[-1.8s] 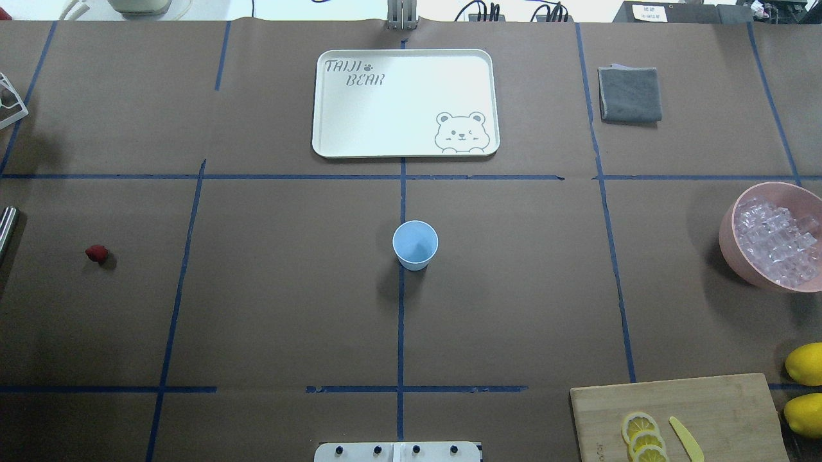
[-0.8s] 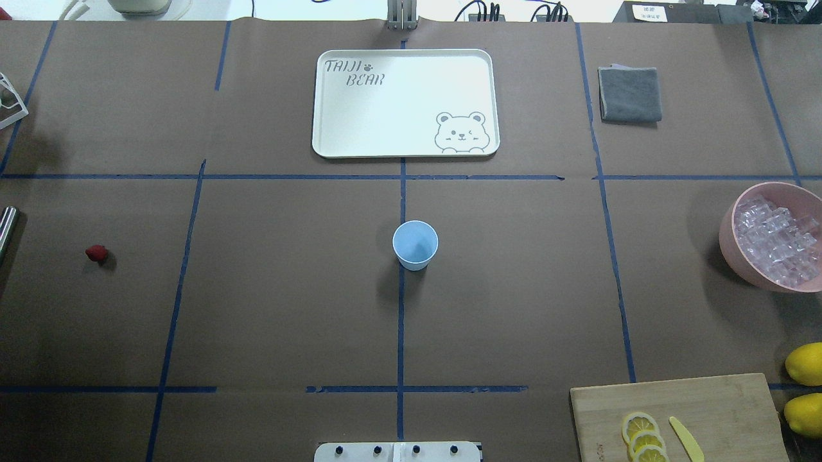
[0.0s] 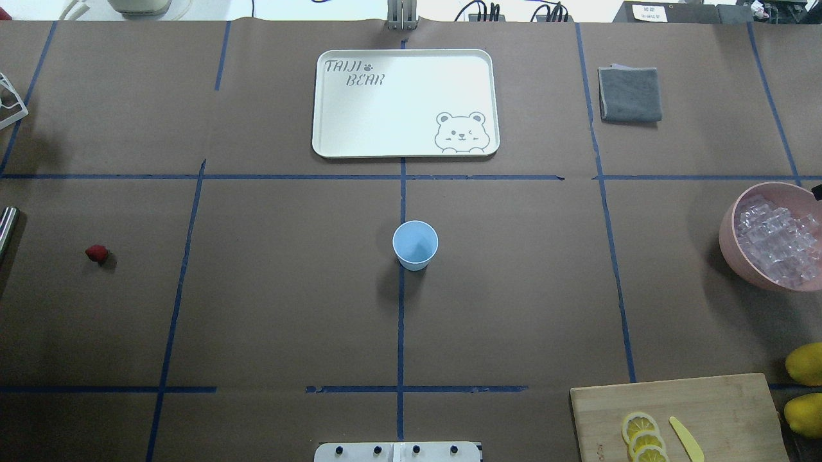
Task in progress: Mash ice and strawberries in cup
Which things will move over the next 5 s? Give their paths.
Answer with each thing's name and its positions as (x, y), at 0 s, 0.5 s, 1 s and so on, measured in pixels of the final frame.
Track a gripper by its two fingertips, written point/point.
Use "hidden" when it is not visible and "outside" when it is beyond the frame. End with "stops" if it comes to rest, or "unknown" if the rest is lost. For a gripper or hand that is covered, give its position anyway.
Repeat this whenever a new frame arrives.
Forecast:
clear ice cube: (807, 254) (807, 254) (807, 254) (807, 254) (807, 254) (807, 254) (807, 254) (808, 253) (814, 251) (784, 229) (725, 192)
robot's right gripper: (813, 197)/outside (794, 213)/outside (793, 222)/outside (793, 234)/(821, 224) (799, 244)/outside (795, 250)/(819, 239) (790, 252)/(813, 241) (791, 250)/(812, 240) (796, 247)/(807, 242) (814, 238)/outside (749, 187)/(762, 183)

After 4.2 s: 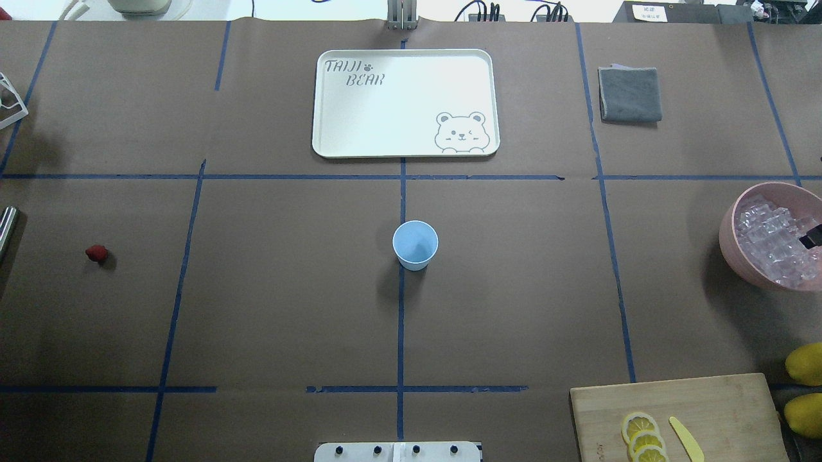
clear ice cube: (817, 249) (758, 212) (694, 177) (512, 222) (434, 239) (417, 240) (416, 241) (416, 250) stops
robot's right gripper: (802, 245)/(813, 240) (806, 220)/(818, 215) (667, 181)/(680, 178) (486, 227)/(501, 226) (419, 242)/(433, 242) (405, 239)/(420, 239) (407, 240)/(422, 241) (399, 240)/(432, 240) (395, 224)/(442, 225) (494, 188)/(552, 188) (672, 182)/(730, 178)

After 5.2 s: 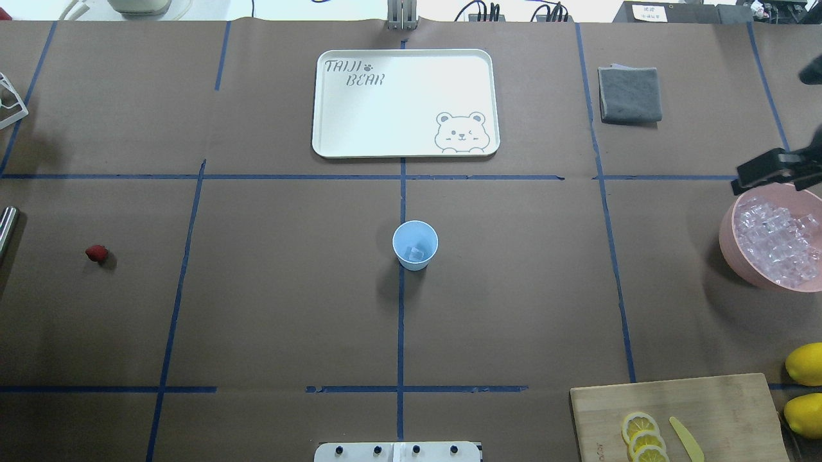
robot's right gripper: (732, 192)/(789, 188) (772, 219)/outside (778, 239)/outside (762, 256)/(812, 255) (761, 261)/(807, 260) (763, 261)/(797, 260) (763, 260)/(793, 259) (762, 261)/(792, 259) (762, 262)/(793, 261) (769, 263)/(783, 263) (776, 250)/(788, 249)

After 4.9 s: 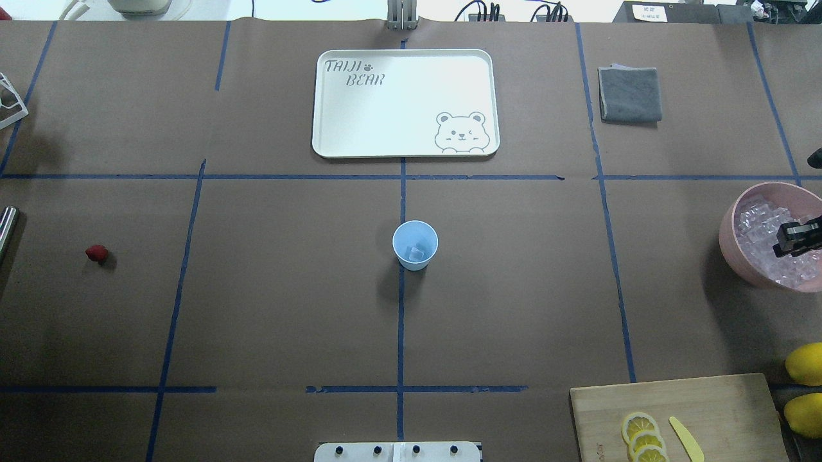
clear ice cube: (790, 255) (757, 206) (628, 190) (490, 215) (426, 225) (409, 231) (409, 237) (408, 245) (407, 252) stops
robot's right gripper: (774, 254)/(786, 253) (746, 206)/(758, 205) (616, 178)/(629, 177) (478, 217)/(492, 217) (413, 228)/(426, 228) (401, 232)/(414, 231) (403, 239)/(415, 239) (399, 241)/(418, 240) (396, 234)/(428, 233) (432, 198)/(486, 199) (592, 157)/(648, 155)

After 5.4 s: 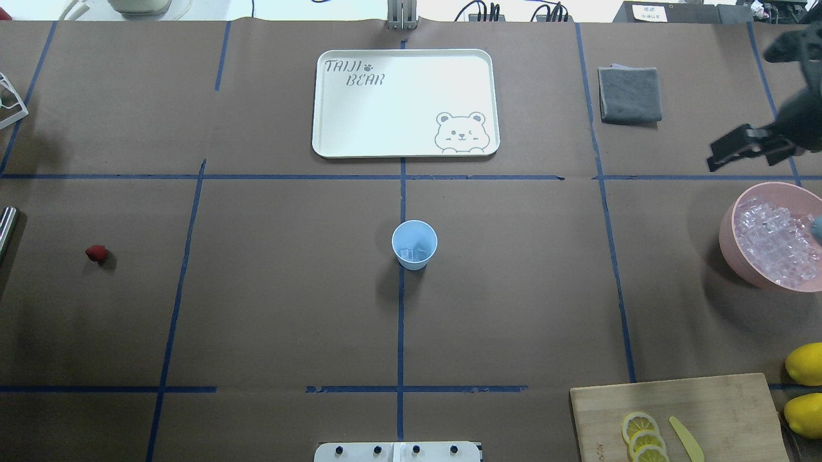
clear ice cube: (780, 234) (780, 234) (780, 234) (780, 234) (780, 234) (780, 234) (780, 232) (781, 227) (774, 210) (657, 206) (541, 202)
robot's right gripper: (707, 169)/(762, 164) (757, 200)/(808, 196) (758, 219)/(807, 216) (753, 231)/(798, 227) (757, 235)/(799, 232) (758, 236)/(797, 233) (761, 235)/(788, 233) (771, 228)/(783, 228) (773, 206)/(786, 206) (678, 171)/(690, 170) (533, 197)/(546, 197)

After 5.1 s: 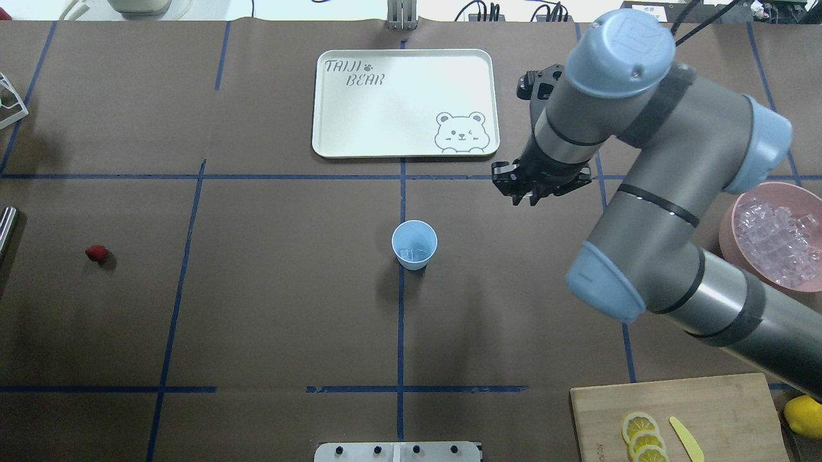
clear ice cube: (524, 201) (445, 222) (410, 234) (407, 240) stops
robot's left gripper: outside outside outside outside outside outside outside outside/(4, 202) (26, 228)/(75, 229) (64, 240)/(111, 240) (79, 244)/(122, 244)
robot's right gripper: (517, 201)/(530, 201) (434, 223)/(447, 223) (402, 233)/(415, 233) (401, 240)/(413, 240) (398, 242)/(423, 242) (386, 231)/(439, 232) (444, 187)/(501, 189) (580, 134)/(636, 129) (739, 120)/(790, 108) outside outside

